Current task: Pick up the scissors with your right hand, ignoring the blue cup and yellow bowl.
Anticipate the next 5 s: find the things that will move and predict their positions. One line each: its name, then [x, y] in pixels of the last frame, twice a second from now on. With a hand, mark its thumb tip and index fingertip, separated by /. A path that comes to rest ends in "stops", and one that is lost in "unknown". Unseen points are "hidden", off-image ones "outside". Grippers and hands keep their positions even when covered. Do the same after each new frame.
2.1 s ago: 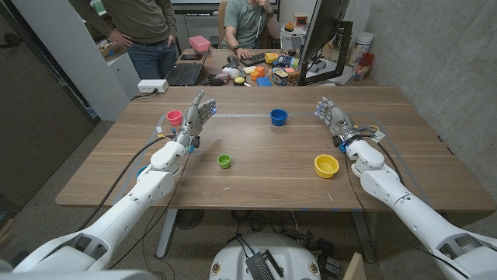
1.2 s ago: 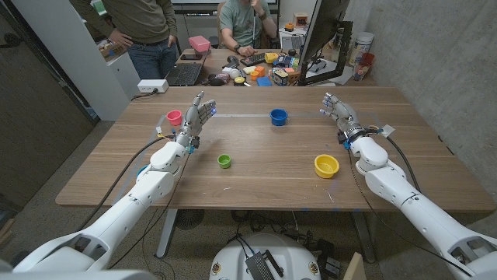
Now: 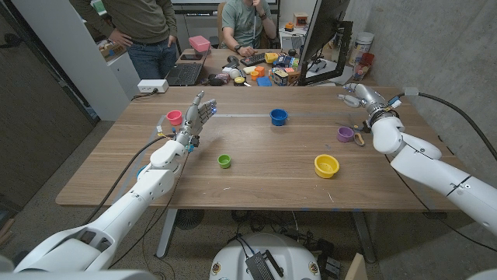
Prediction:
right robot hand: [339, 96]/[344, 86] [343, 103]/[349, 93] [344, 107]/[351, 97] [345, 113]/[353, 103] [344, 117]/[355, 108] [344, 120]/[356, 113] [345, 124]/[357, 118] [347, 126]/[358, 121] [348, 126]/[359, 123] stops

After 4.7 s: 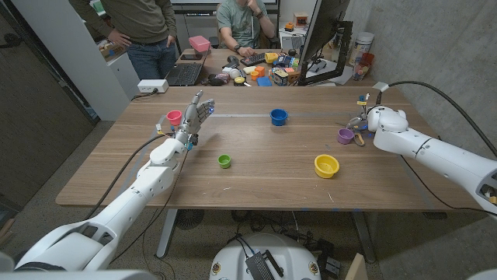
scissors with orange-grey handles: [358, 131] [358, 131] [359, 131] [360, 131] [361, 131] [361, 129] [360, 130] [363, 125] [367, 115] [371, 97] [377, 75]
right robot hand: [347, 128]/[360, 125] [346, 128]/[360, 125] [349, 128]/[360, 126] [351, 128]/[360, 126] [353, 128]/[360, 127] [353, 128]/[359, 128] [351, 128]/[358, 128] [354, 121]/[361, 122] [360, 110]/[365, 113] [366, 92]/[371, 95] [372, 71]/[378, 74]

